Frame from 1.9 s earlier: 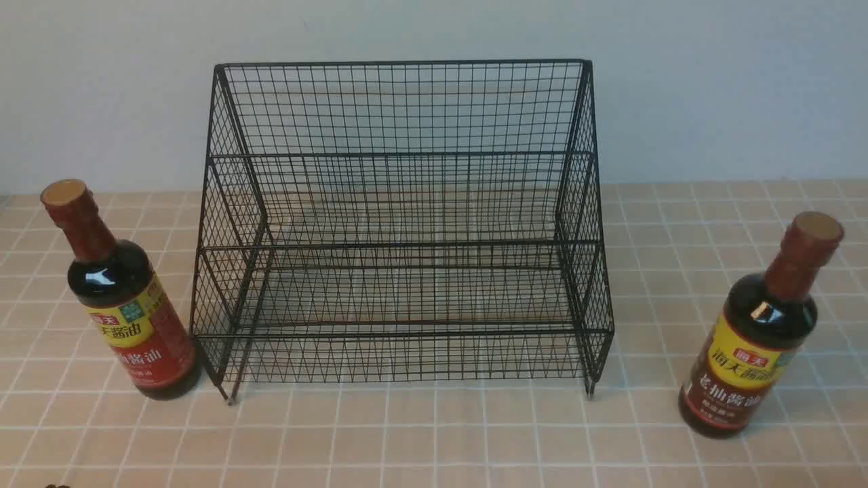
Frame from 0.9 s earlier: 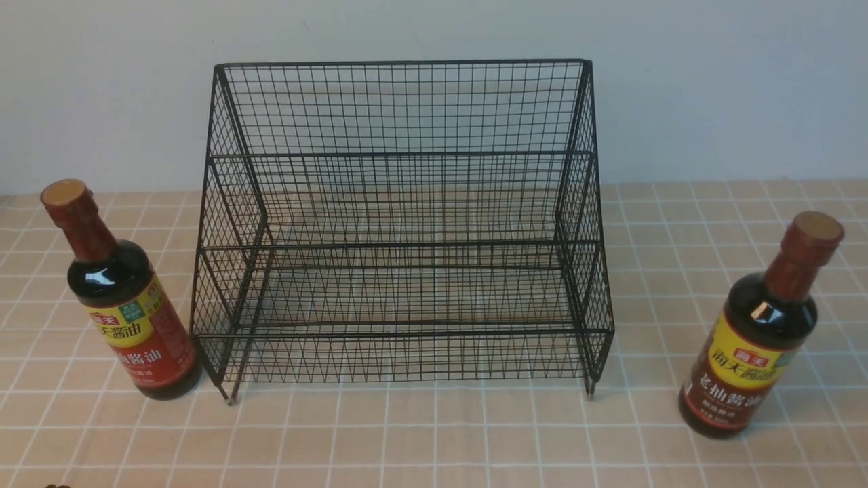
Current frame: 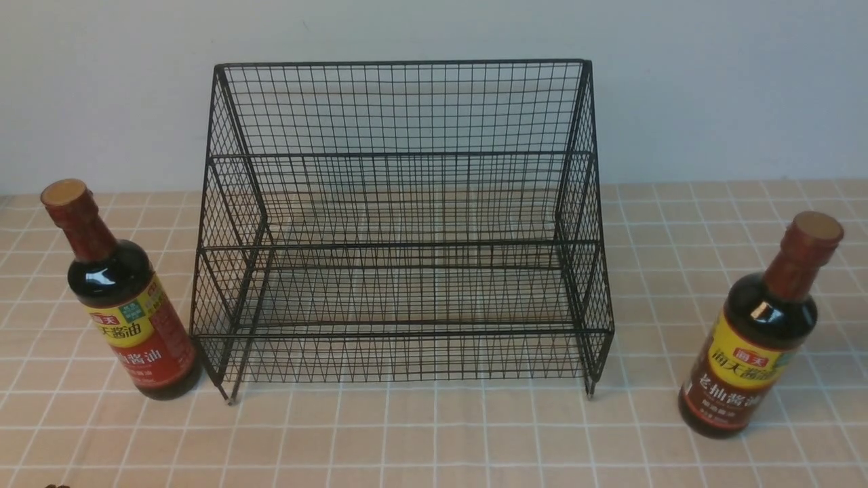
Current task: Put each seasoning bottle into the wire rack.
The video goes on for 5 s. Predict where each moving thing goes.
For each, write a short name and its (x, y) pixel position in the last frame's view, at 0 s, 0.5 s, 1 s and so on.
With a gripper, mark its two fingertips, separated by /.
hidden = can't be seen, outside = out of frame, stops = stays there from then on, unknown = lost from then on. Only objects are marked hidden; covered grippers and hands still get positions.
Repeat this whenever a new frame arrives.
brown-label soy sauce bottle: (757, 331) (757, 331) (757, 331) (761, 296) (771, 208) (682, 150) (529, 111) (517, 155) (505, 199) stops
robot's right gripper: outside outside (766, 212)/(843, 210) (749, 264)/(791, 263) (798, 164)/(838, 159) (627, 22)/(667, 8) (500, 13)/(535, 1) (466, 103)/(495, 91) (449, 133)/(490, 115) (545, 16)/outside outside

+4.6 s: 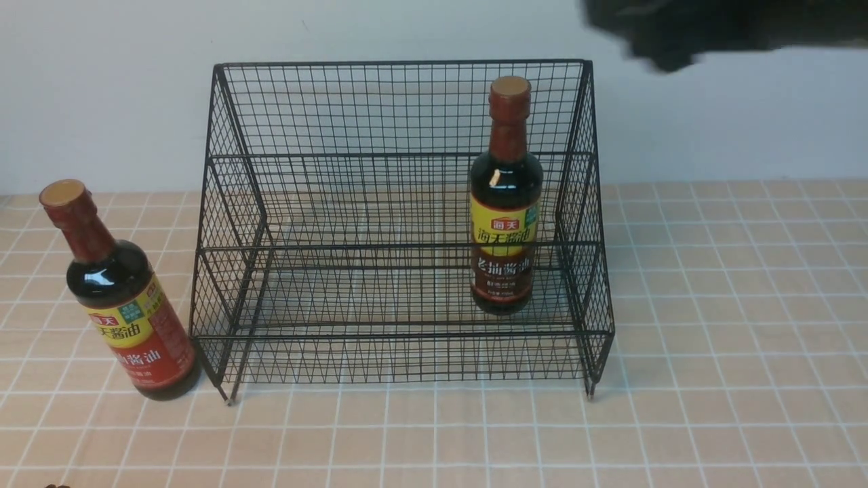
robot's left gripper: outside outside outside outside outside outside outside outside outside outside/(20, 149) outside/(74, 133)

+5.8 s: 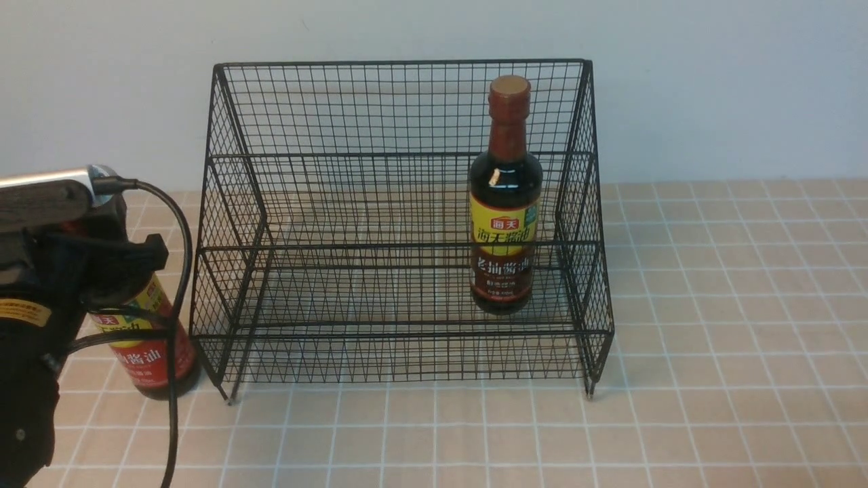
red-label soy sauce bottle: (122, 294) (119, 293) (65, 176) (195, 114) (279, 123) (315, 172) (332, 206) stops
robot's left gripper: (72, 202)/(119, 196) (84, 196)/(120, 198) outside outside outside (326, 96)/(355, 102) (318, 96)/(365, 103) (289, 102)/(294, 103) (178, 281)/(178, 281) (58, 301)/(58, 301) outside

